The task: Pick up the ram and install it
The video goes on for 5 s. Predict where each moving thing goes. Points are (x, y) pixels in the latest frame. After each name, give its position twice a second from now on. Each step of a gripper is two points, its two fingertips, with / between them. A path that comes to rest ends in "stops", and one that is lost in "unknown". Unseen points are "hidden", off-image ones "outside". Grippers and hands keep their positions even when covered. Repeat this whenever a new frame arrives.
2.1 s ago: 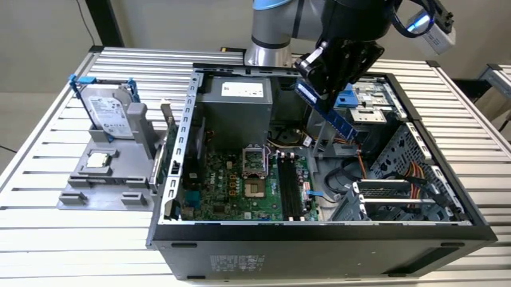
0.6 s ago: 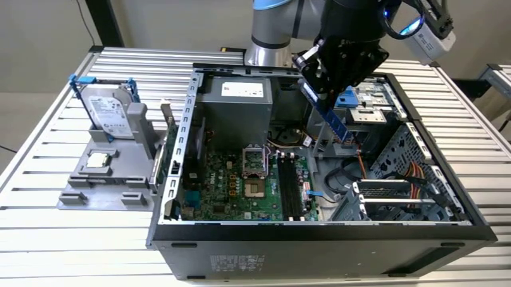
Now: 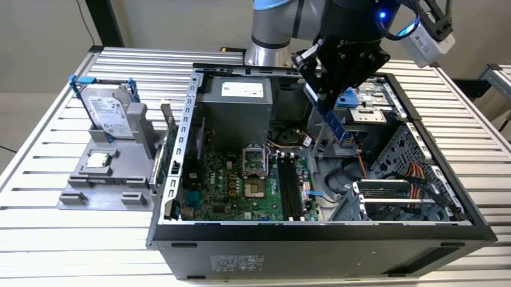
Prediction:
RAM stick: (325, 112) (325, 112) (325, 112) (325, 112) (325, 113) (325, 114) (325, 114) (325, 114) (325, 117) (326, 120) (325, 123)
gripper: (324, 108)/(324, 108) (324, 108)/(324, 108) (325, 108)/(325, 108) (325, 108)/(325, 108) (325, 109)/(325, 109) (325, 109)/(325, 109) (325, 109)/(325, 109) (325, 110)/(325, 110) (324, 113)/(324, 113) (326, 115)/(326, 115) (325, 119)/(325, 119)

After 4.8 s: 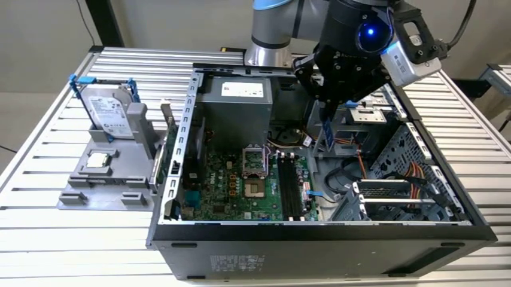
RAM stick: (326, 122) (325, 125) (324, 127) (323, 130) (323, 132) (322, 135) (321, 137) (320, 140) (319, 142) stops
gripper: (325, 117)/(325, 117) (324, 121)/(324, 121) (323, 124)/(323, 124) (322, 127)/(322, 127) (321, 130)/(321, 130) (320, 132)/(320, 132) (320, 134)/(320, 134) (319, 136)/(319, 136) (318, 137)/(318, 137) stops

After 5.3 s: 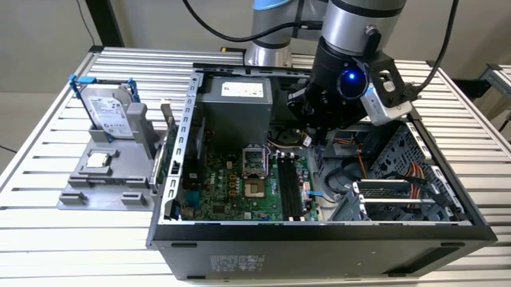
RAM stick: (318, 147) (317, 151) (317, 152) (316, 153) (315, 156) (314, 158) (314, 160) (313, 161) (313, 163) (312, 165) (311, 168)
gripper: (316, 142)/(316, 142) (315, 145)/(315, 145) (315, 146)/(315, 146) (315, 148)/(315, 148) (313, 151)/(313, 151) (312, 154)/(312, 154) (311, 156)/(311, 156) (311, 157)/(311, 157) (311, 159)/(311, 159) (310, 161)/(310, 161) (310, 164)/(310, 164)

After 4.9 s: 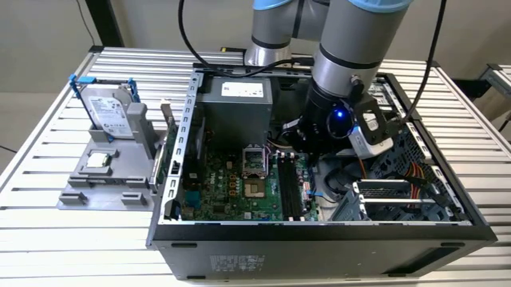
RAM stick: (311, 167) (311, 169) (310, 172) (309, 175) (309, 177) (308, 179) (308, 181) (307, 182) (305, 183) stops
gripper: (310, 163)/(310, 163) (309, 166)/(309, 166) (309, 168)/(309, 168) (308, 170)/(308, 170) (308, 172)/(308, 172) (307, 174)/(307, 174) (306, 176)/(306, 176) (306, 177)/(306, 177) (304, 178)/(304, 178) stops

